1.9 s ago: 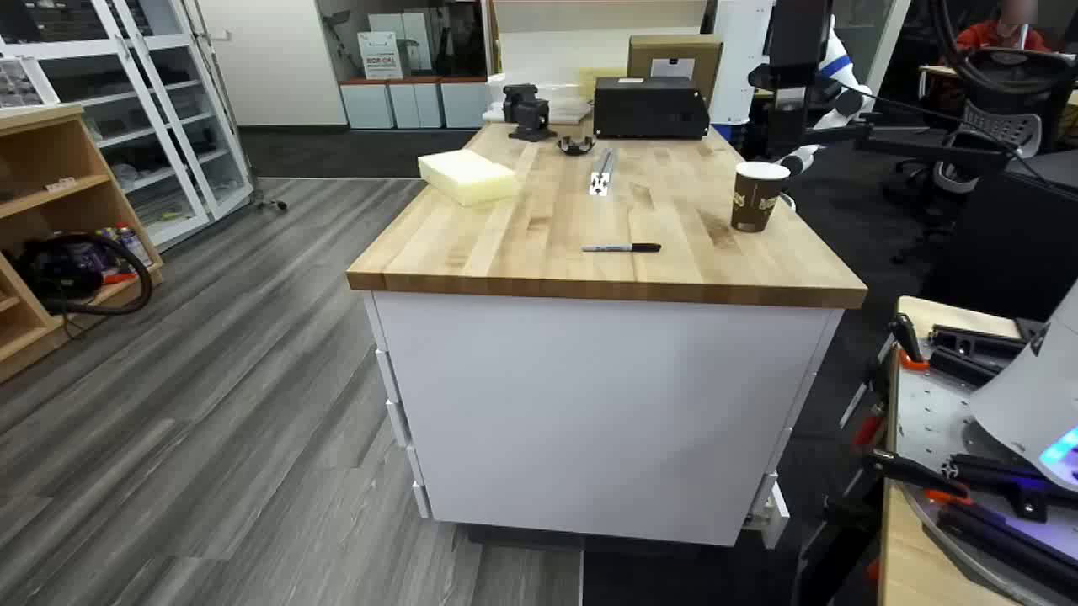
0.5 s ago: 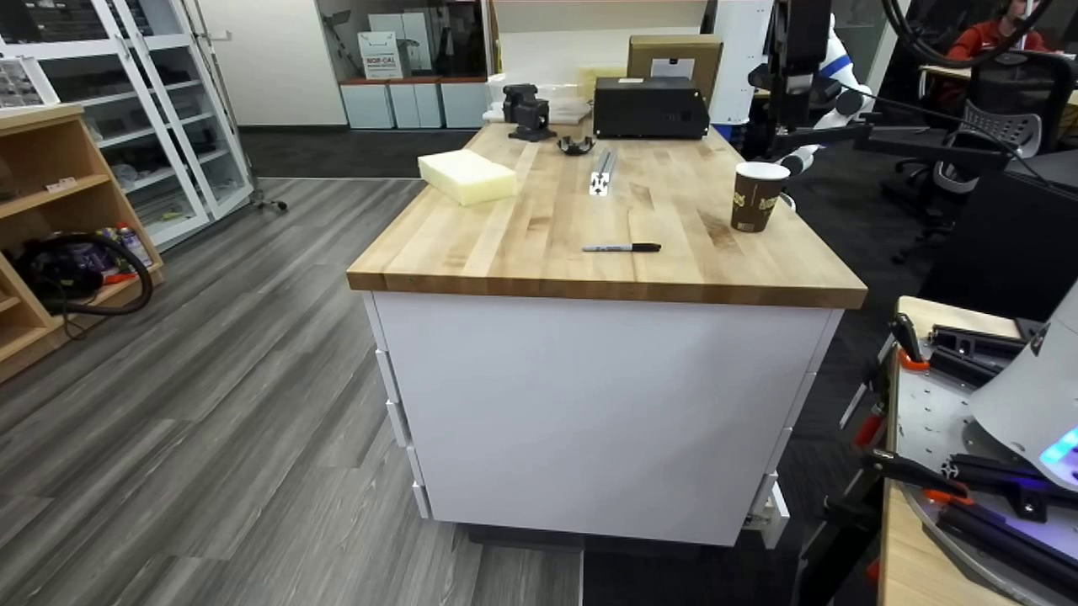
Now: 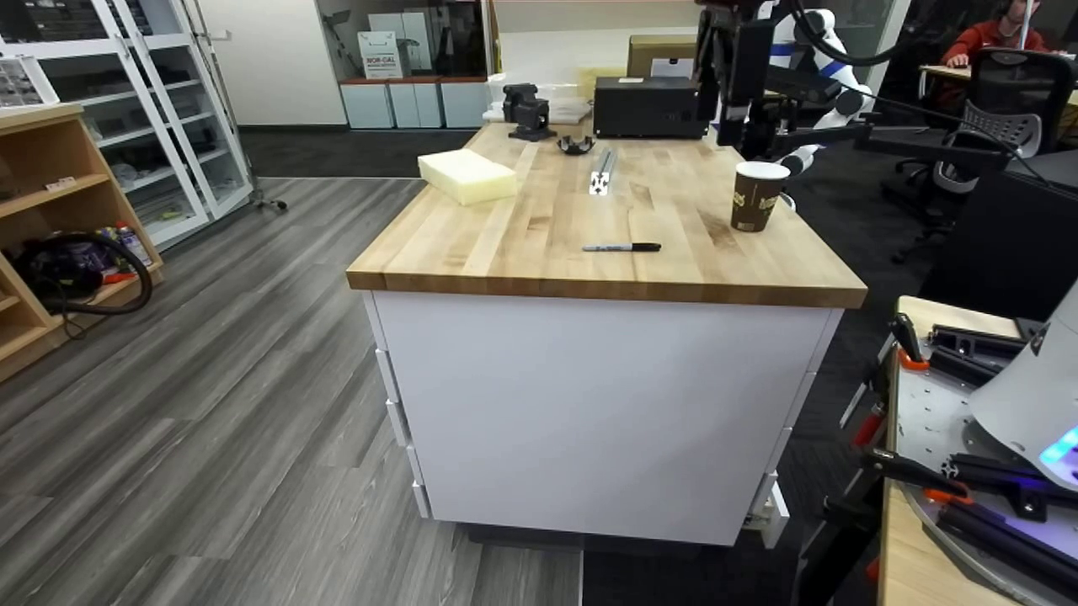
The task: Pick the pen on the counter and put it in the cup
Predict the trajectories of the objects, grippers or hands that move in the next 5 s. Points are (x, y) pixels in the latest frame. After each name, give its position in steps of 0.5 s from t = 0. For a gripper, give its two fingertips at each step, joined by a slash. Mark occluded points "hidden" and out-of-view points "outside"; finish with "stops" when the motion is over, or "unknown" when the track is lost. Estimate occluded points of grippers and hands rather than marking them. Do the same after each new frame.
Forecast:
black and grey marker pen: (622, 247) (622, 247) (622, 247) (622, 247) (622, 247) (622, 247) (622, 247) (621, 246) (621, 242) (631, 236) (653, 217)
gripper: (705, 119)/(727, 142) (674, 131)/(701, 154) (683, 114)/(710, 133) (676, 135)/(705, 154) (655, 181)/(681, 198) (639, 209)/(660, 225) (620, 221)/(636, 238) (616, 232)/(626, 247) (617, 238)/(620, 245) (624, 240)/(625, 242) (645, 220)/(646, 222)

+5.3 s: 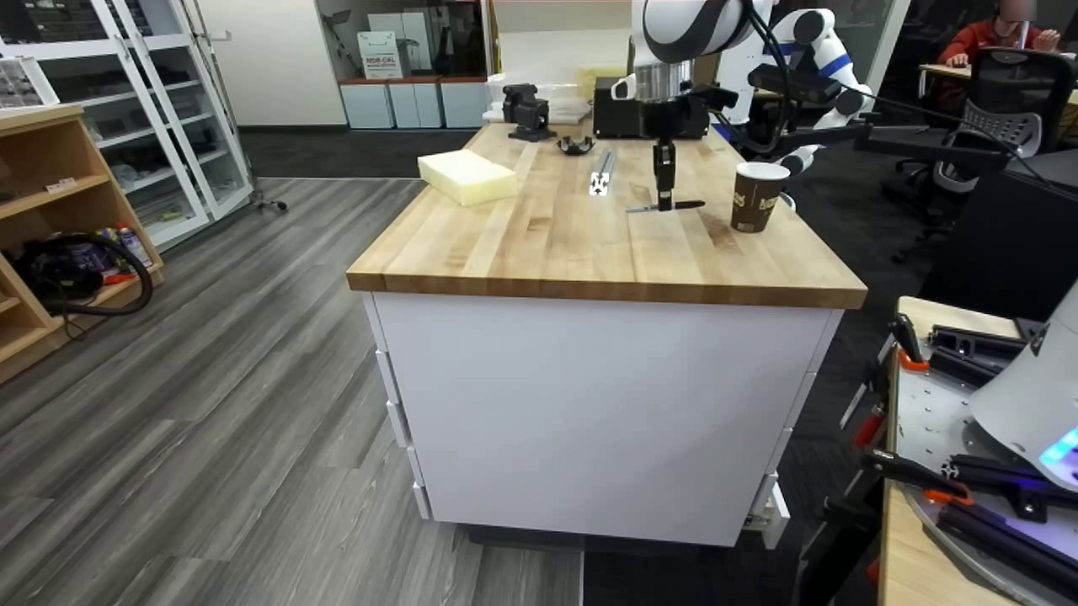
black and grey marker pen: (665, 207) (689, 181) (697, 172) (706, 161) (715, 151) (723, 143) (725, 141) (727, 140) (731, 141) (736, 142) (741, 143)
gripper: (664, 207)/(665, 209) (688, 181)/(688, 183) (694, 173)/(695, 176) (702, 161)/(703, 164) (713, 150)/(713, 153) (718, 144)/(718, 147) (718, 141)/(718, 144) (722, 140)/(721, 143) (722, 138)/(721, 141) (725, 134)/(724, 137) (739, 131)/(737, 134)

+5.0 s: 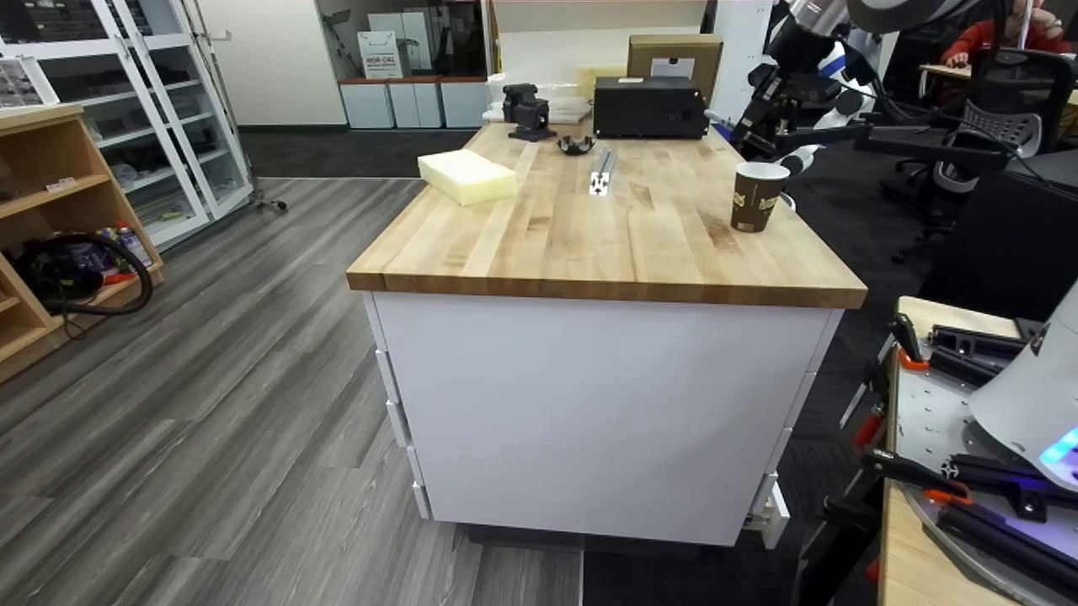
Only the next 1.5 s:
black and grey marker pen: (741, 143) (741, 156) (741, 170) (756, 180)

